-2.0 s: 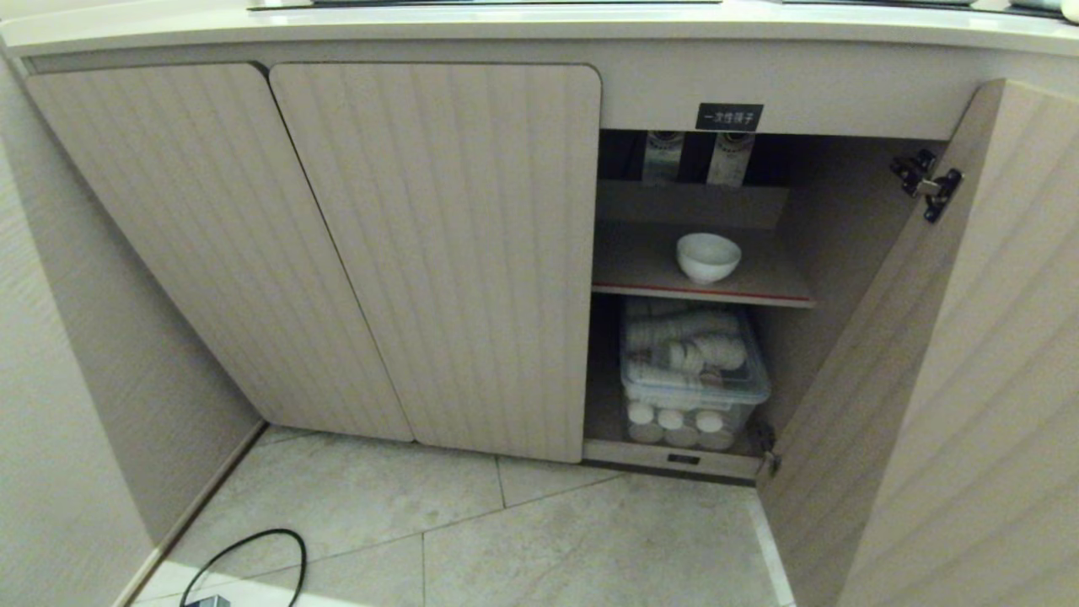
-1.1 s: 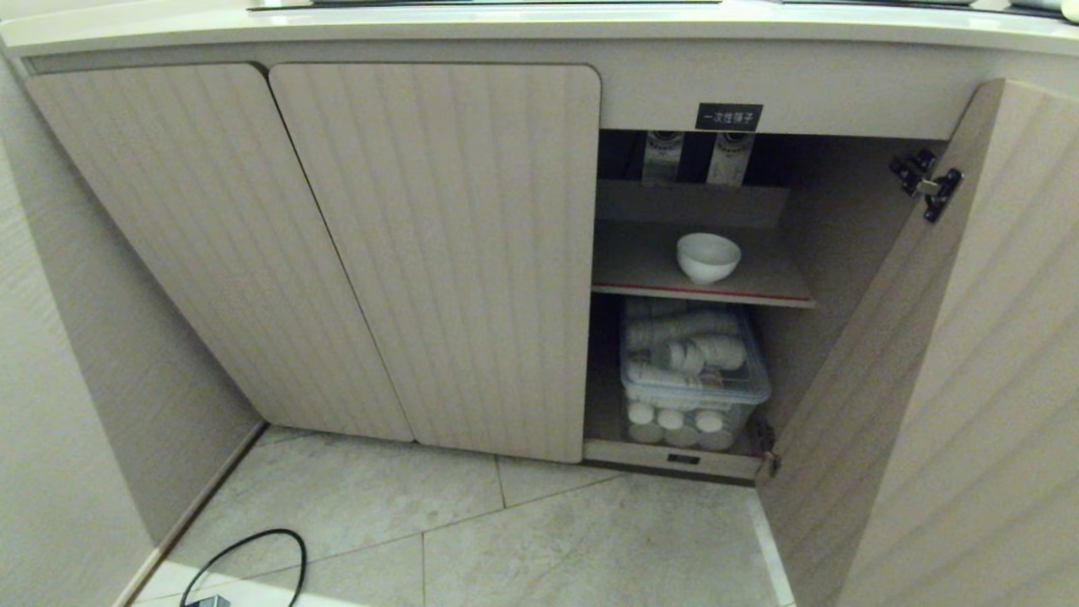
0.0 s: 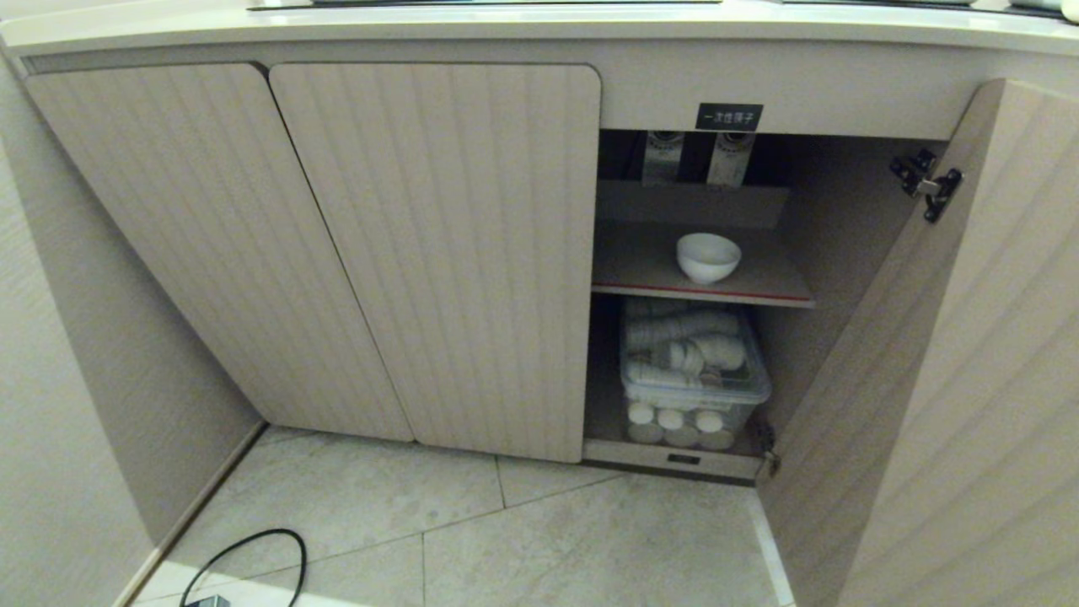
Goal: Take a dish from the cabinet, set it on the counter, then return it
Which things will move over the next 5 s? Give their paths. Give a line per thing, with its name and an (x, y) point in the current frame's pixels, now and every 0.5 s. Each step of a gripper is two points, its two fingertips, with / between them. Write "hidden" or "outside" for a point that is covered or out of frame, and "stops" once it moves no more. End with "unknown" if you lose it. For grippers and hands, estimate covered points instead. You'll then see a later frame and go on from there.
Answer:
beige ribbed cabinet door: (968, 401) (968, 401) (968, 401) (968, 401) (966, 402) (965, 403) (962, 403) (961, 403) (959, 403) (955, 402) (942, 394)

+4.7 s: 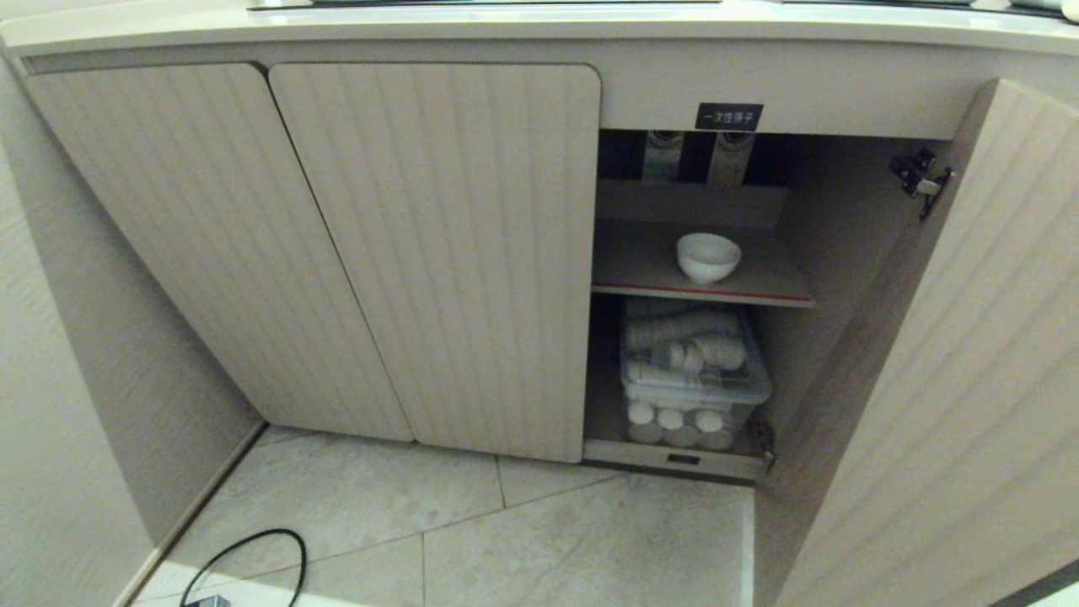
beige ribbed cabinet door: (953, 401) (934, 388) (915, 375) (891, 360) (812, 324) (775, 299) (764, 285) (764, 276) (764, 269) (764, 262) (764, 259)
robot's right gripper: outside outside (1053, 365)/(1057, 362) (955, 274)/(960, 271) (861, 230)/(865, 229) (778, 188)/(782, 187) (737, 180)/(741, 179) (740, 178)/(744, 178) (820, 159)/(825, 159) (985, 257)/(991, 257) outside

